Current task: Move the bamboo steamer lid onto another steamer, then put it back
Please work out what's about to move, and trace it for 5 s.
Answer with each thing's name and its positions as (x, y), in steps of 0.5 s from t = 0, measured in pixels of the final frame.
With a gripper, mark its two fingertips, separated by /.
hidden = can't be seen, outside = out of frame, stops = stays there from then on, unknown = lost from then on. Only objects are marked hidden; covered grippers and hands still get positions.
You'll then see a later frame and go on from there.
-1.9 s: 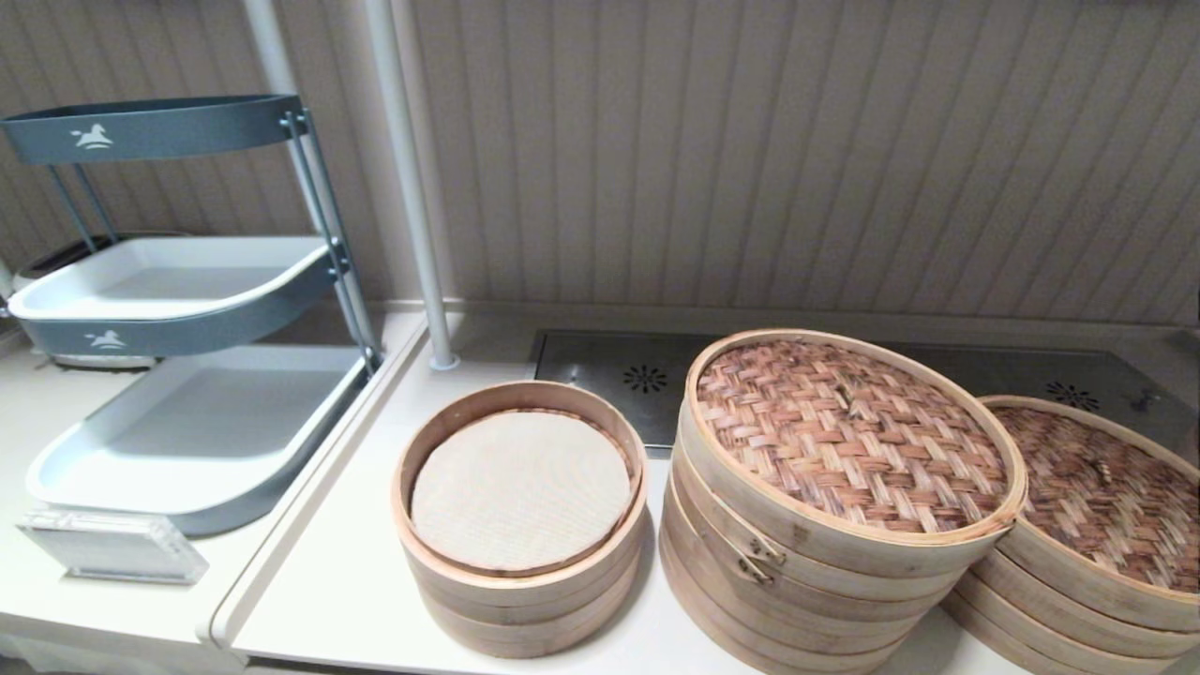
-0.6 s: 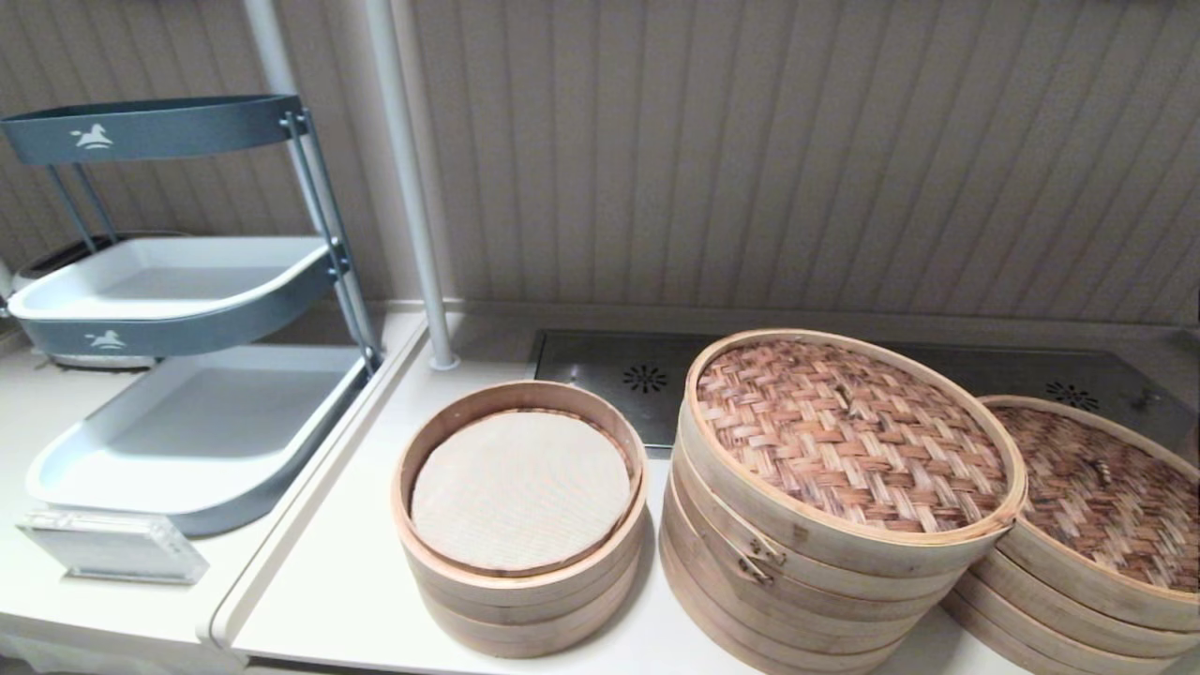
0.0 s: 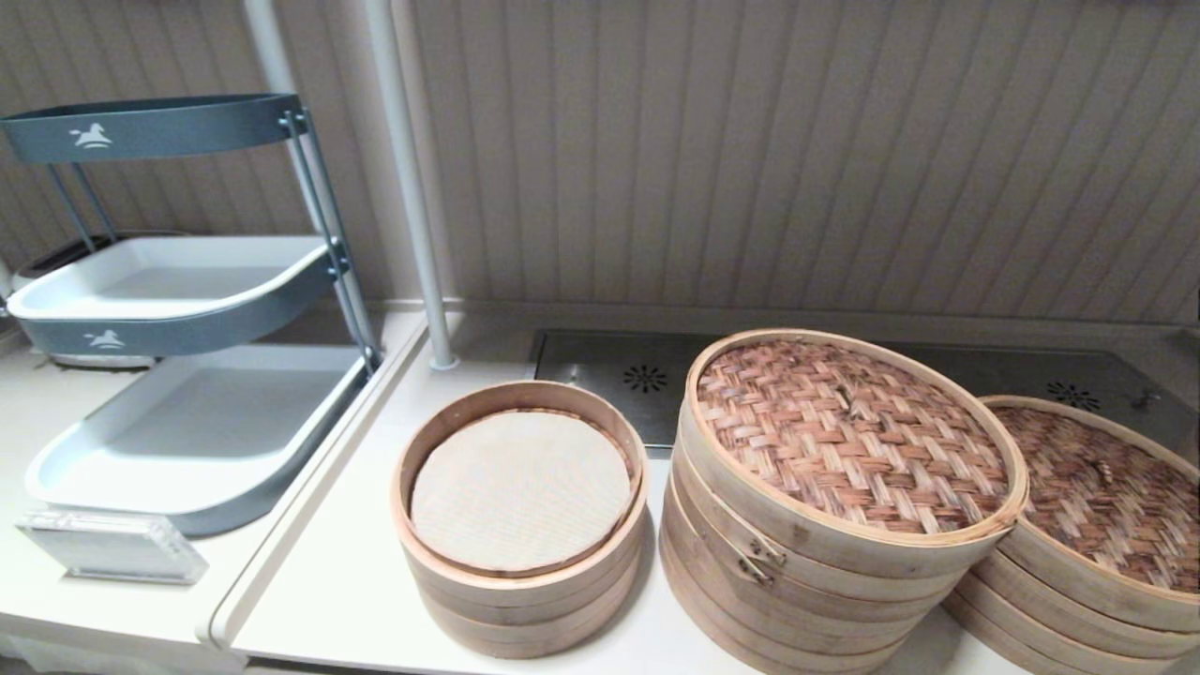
robot's right gripper: outside outside outside (1175, 442)/(1184, 444) (1118, 464)/outside (1085, 469)/(1193, 494) (1071, 468)/(1186, 495) (1067, 474)/(1186, 501) (1066, 466)/(1186, 493) (1076, 469)/(1169, 490) (1117, 487)/(1121, 488)

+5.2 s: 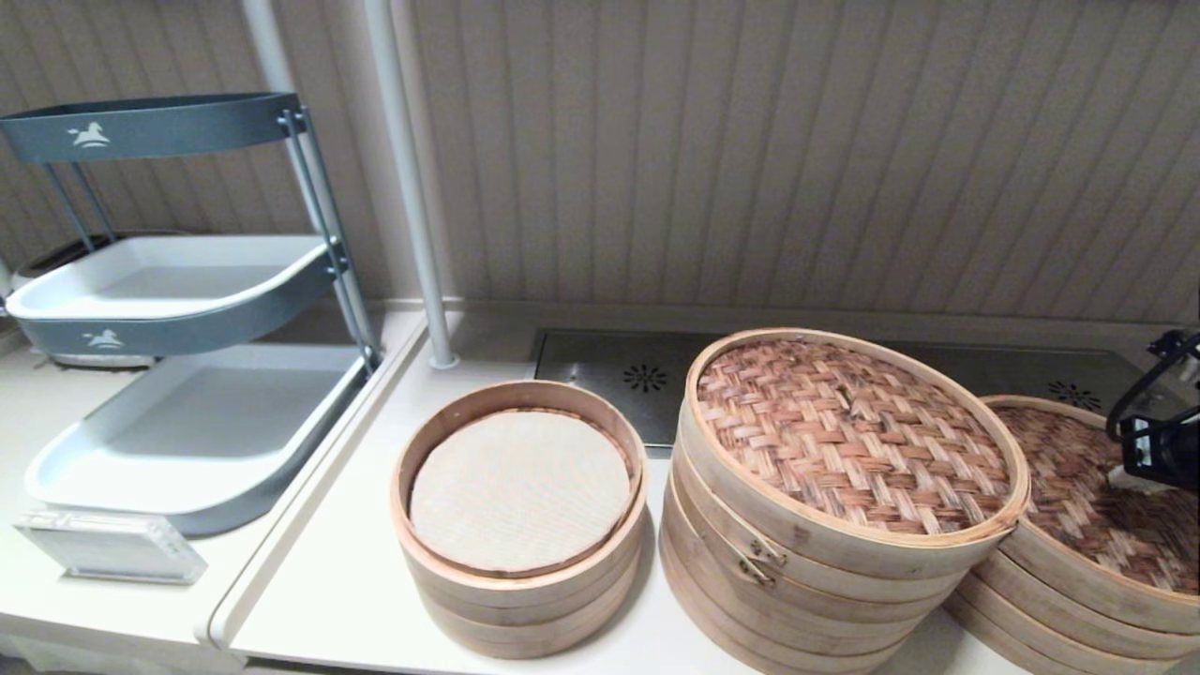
woven bamboo steamer lid: (1114, 508) (1114, 508) (1121, 508) (1123, 482) (1121, 454) (1112, 408) (1086, 372) (1046, 354) (991, 352) (933, 372) (920, 386)
robot's right gripper: (1115, 488)/(1119, 489) (1116, 484)/(1121, 485) (1128, 467)/(1133, 468) (1144, 440)/(1148, 441) (1158, 413)/(1163, 414) (1166, 352)/(1171, 353) (1127, 306)/(1131, 307) (1049, 281)/(1053, 282) (981, 274)/(986, 274) (924, 297)/(929, 297) (894, 309)/(899, 309)

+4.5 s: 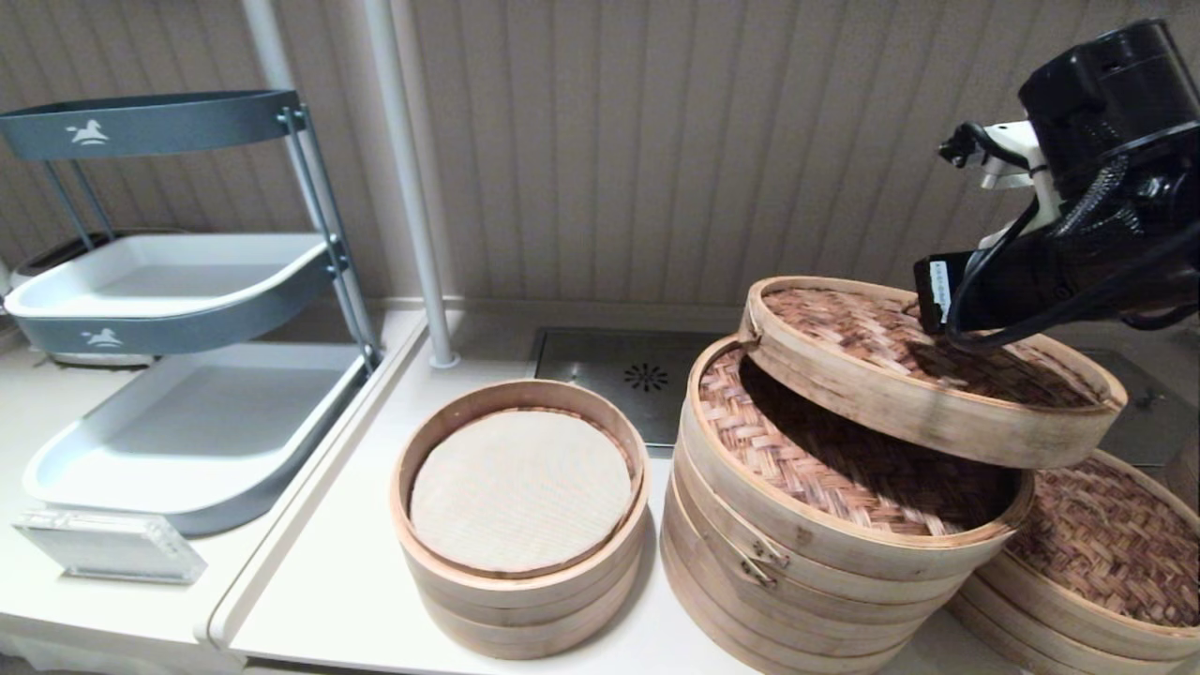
woven bamboo steamer lid: (934, 371) (921, 385) (908, 399) (899, 412) (903, 419) (893, 415) (885, 426) stops
robot's right gripper: (926, 296)/(931, 295) (895, 309)/(899, 308) (889, 322)/(894, 322) (890, 334)/(895, 333) (891, 338)/(895, 337) (880, 332)/(885, 331) (878, 347)/(882, 346) (879, 354)/(884, 353) (878, 351)/(887, 349) (847, 340)/(928, 326) (961, 285)/(1068, 276)

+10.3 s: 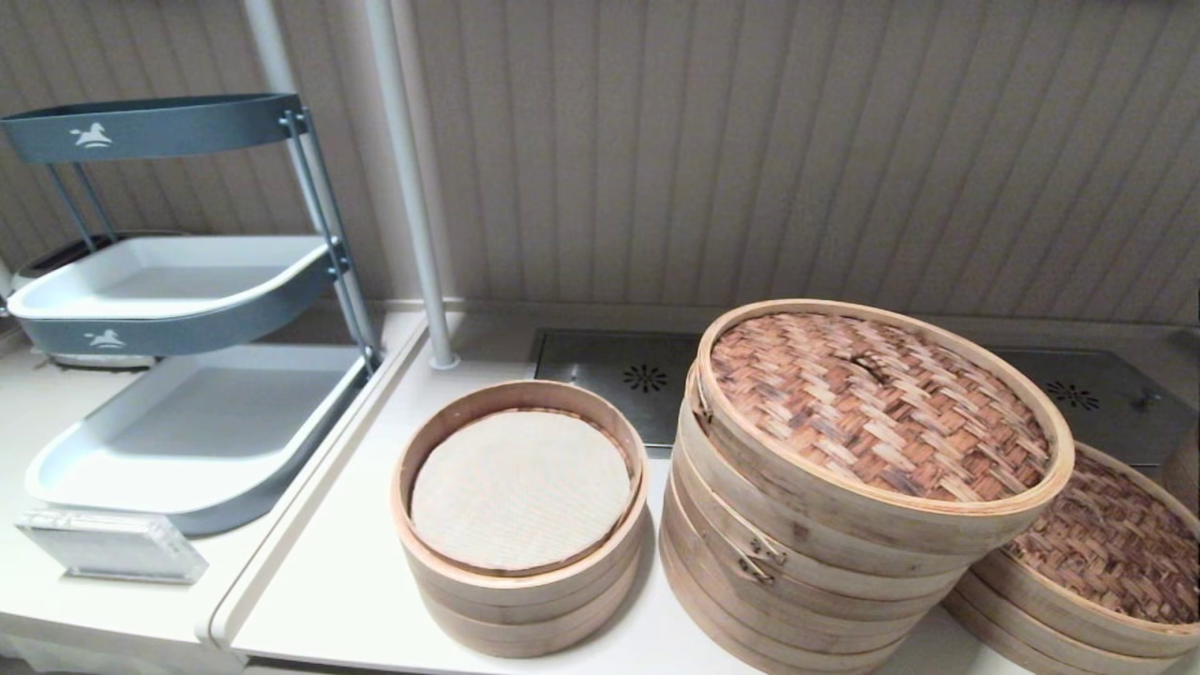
robot's right gripper: outside outside outside outside (978, 215)/(982, 215) (861, 286)/(897, 279) (834, 334)/(899, 319) (825, 338)/(901, 321) (821, 343)/(902, 323) (845, 350)/(873, 342) (845, 356)/(849, 355)

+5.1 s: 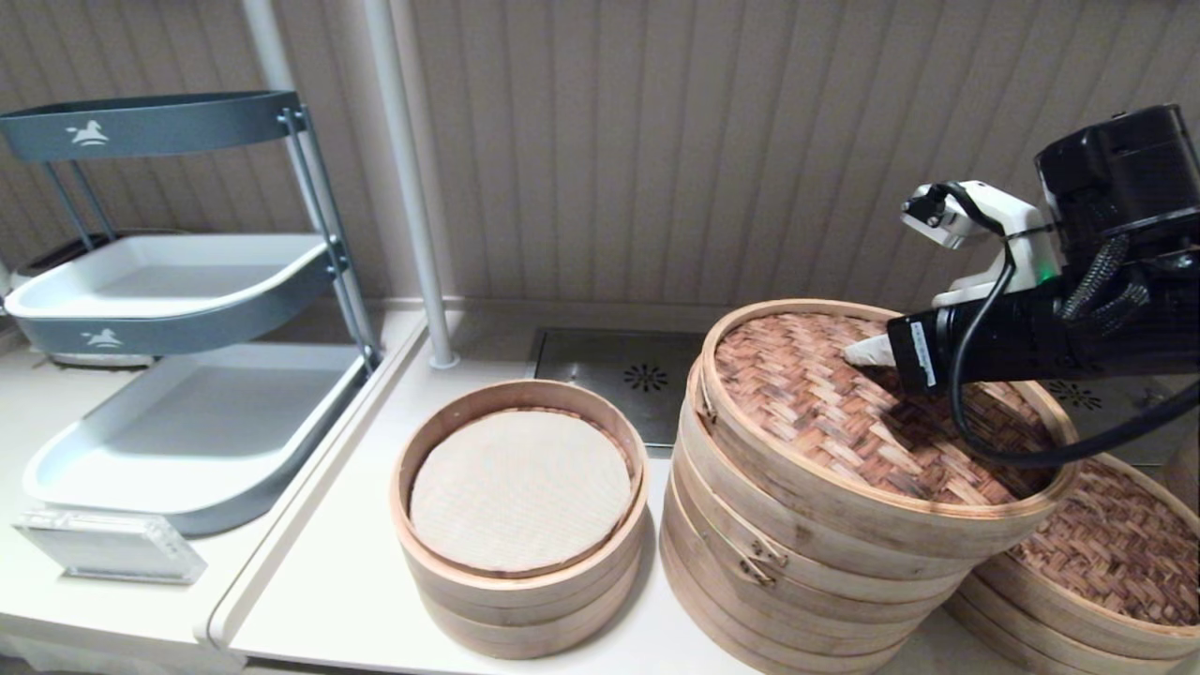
robot's right gripper: (846, 351)/(849, 350) (868, 321)/(871, 320) (870, 339)/(888, 334) (852, 370)/(912, 351) (878, 371)/(881, 370) (881, 365)/(884, 364) (892, 339)/(895, 339) (894, 337)/(897, 336) (871, 355)/(914, 342) (850, 366)/(922, 342) (854, 366)/(938, 341)

